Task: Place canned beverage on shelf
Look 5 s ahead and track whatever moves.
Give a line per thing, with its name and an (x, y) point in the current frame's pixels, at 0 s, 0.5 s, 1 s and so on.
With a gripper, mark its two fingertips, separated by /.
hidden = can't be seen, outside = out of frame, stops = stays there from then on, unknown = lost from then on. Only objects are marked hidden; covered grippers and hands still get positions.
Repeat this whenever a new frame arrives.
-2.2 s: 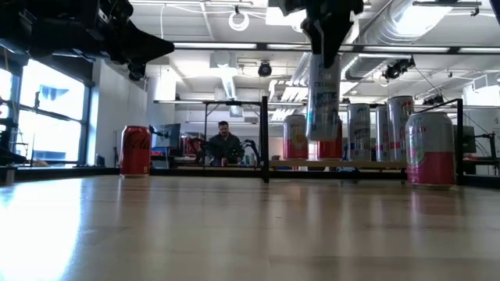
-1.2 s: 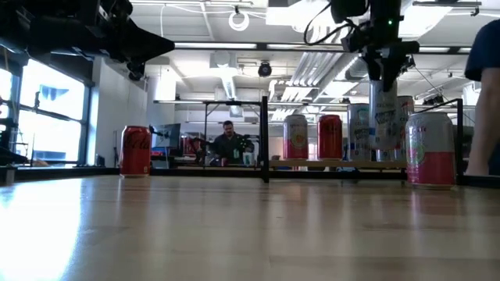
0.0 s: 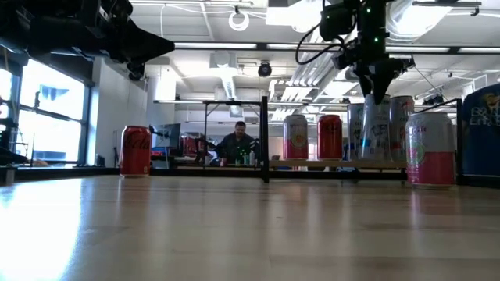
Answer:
robot's left gripper: (175, 46)/(175, 46) (175, 46)/(175, 46) (175, 47)/(175, 47) (174, 50)/(174, 50) (177, 48)/(177, 48) (143, 73)/(143, 73) (142, 96)/(145, 97) (128, 121)/(133, 124) (137, 127)/(144, 127) (139, 118)/(146, 117) (140, 124)/(148, 123)
robot's right gripper: (376, 104)/(367, 99) (373, 102)/(365, 94) (381, 86)/(380, 85) (386, 112)/(386, 111) (375, 103)/(375, 103) (338, 64)/(338, 64) (332, 75)/(332, 75) (329, 67)/(329, 67) (329, 66)/(329, 66) (320, 47)/(320, 47) (313, 71)/(313, 71)

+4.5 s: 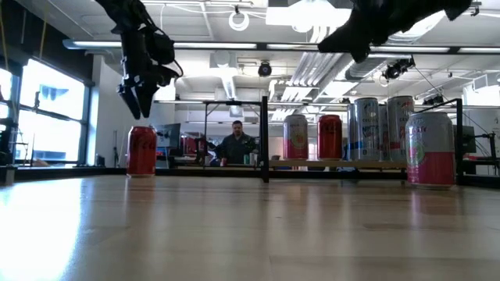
red Coca-Cola can: (141, 151) (141, 151) (141, 151) (141, 151) (140, 151) (140, 150) (139, 149) (156, 144) (187, 137) (220, 135) (246, 142)
robot's left gripper: (139, 118)/(146, 117) (140, 124)/(148, 123) (142, 128)/(150, 128) (140, 124)/(148, 126) (141, 125)/(150, 125) (141, 131)/(150, 132) (141, 130)/(148, 131) (147, 121)/(156, 118) (179, 107)/(190, 100) (214, 105)/(225, 96) (244, 118)/(255, 112)
robot's right gripper: (320, 47)/(320, 47) (313, 71)/(313, 71) (313, 68)/(313, 68) (313, 68)/(313, 68) (313, 68)/(313, 68) (313, 68)/(313, 68) (313, 68)/(313, 68) (313, 68)/(313, 68) (318, 68)/(318, 68) stops

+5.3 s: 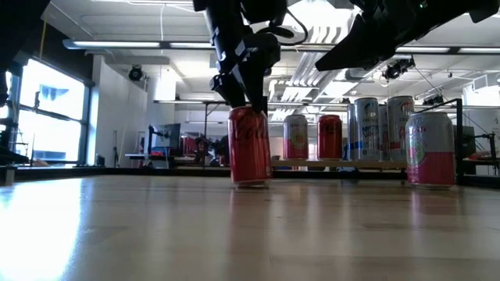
red Coca-Cola can: (250, 147) (251, 148) (251, 148) (251, 148) (240, 148) (242, 148) (245, 148) (269, 117) (294, 87) (320, 110) (341, 128)
robot's left gripper: (244, 119)/(257, 113) (244, 114)/(256, 108) (225, 78)/(228, 74) (198, 104)/(199, 102) (208, 129)/(208, 129) (228, 135)/(228, 134) (235, 137)/(235, 137) (230, 125)/(230, 125) (207, 107)/(207, 107) stops
robot's right gripper: (318, 67)/(318, 67) (318, 67)/(318, 67) (319, 80)/(319, 85) (267, 102)/(281, 110) (240, 110)/(260, 118) (237, 112)/(256, 119) (235, 113)/(252, 120) (236, 96)/(250, 103) (280, 54)/(285, 57) (330, 86)/(335, 88) (333, 103)/(340, 104)

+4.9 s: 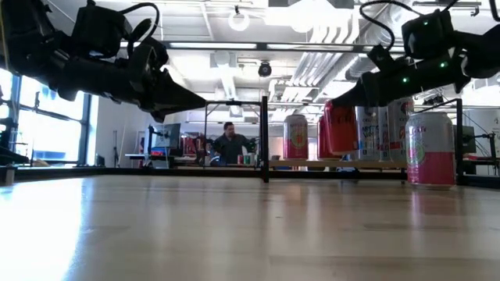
robot's right gripper: (333, 100)/(340, 101) (331, 110)/(338, 111) (331, 113)/(342, 113) (331, 92)/(341, 94) (343, 110)/(344, 110) (352, 121)/(353, 121) (343, 116)/(343, 116) (335, 117)/(336, 117) (336, 118)/(337, 118) (336, 126)/(336, 126) (337, 128)/(337, 128)

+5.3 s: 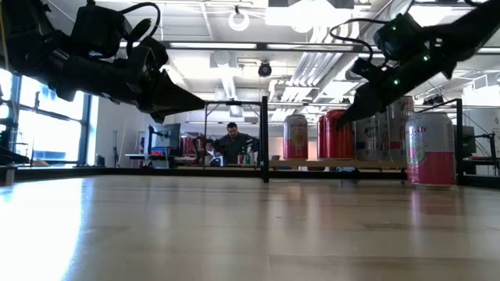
pink and white can: (430, 151) (430, 151) (430, 151) (430, 151) (430, 151) (430, 151) (434, 151) (436, 148) (411, 142) (368, 136) (324, 130)
robot's right gripper: (338, 122)/(338, 122) (338, 123)/(338, 123) (339, 108)/(339, 108) (403, 80)/(408, 83) (410, 92)/(432, 93) (409, 109)/(429, 106) (407, 110)/(428, 107) (424, 142)/(443, 136) (408, 129)/(420, 130) (345, 96)/(349, 98) (302, 106)/(299, 102)

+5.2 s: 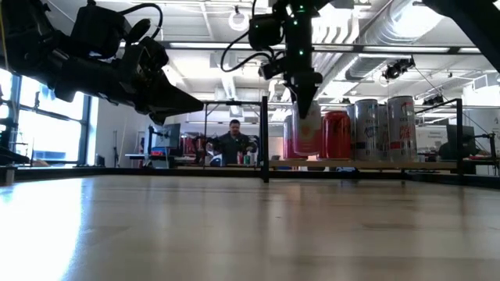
robot's left gripper: (204, 107)/(204, 107) (204, 107)/(204, 107) (204, 107)/(204, 107) (204, 107)/(204, 107) (204, 107)/(204, 107) (204, 107)/(204, 107) (204, 107)/(204, 107) (204, 107)/(204, 106) (204, 106)/(204, 106) (204, 106)/(204, 106) (184, 90)/(184, 90)
robot's right gripper: (302, 116)/(298, 112) (296, 120)/(290, 115) (296, 120)/(290, 115) (297, 120)/(291, 115) (300, 120)/(292, 115) (299, 116)/(291, 110) (290, 84)/(292, 82) (295, 99)/(295, 99) (303, 124)/(303, 124) (305, 119)/(305, 119) (299, 102)/(299, 102)

